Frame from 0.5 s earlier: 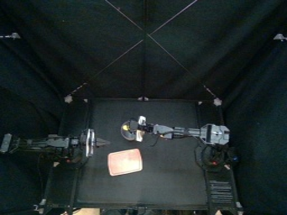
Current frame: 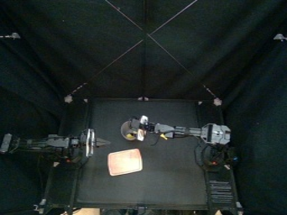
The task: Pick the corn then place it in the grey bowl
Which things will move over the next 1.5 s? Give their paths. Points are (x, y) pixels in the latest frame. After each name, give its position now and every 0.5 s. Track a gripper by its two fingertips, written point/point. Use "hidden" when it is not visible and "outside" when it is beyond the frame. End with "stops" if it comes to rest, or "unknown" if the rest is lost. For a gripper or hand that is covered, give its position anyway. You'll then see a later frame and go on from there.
right gripper: (130, 121)/(128, 135) (141, 129)/(140, 142) (162, 135)/(162, 149) (171, 140)/(172, 153)

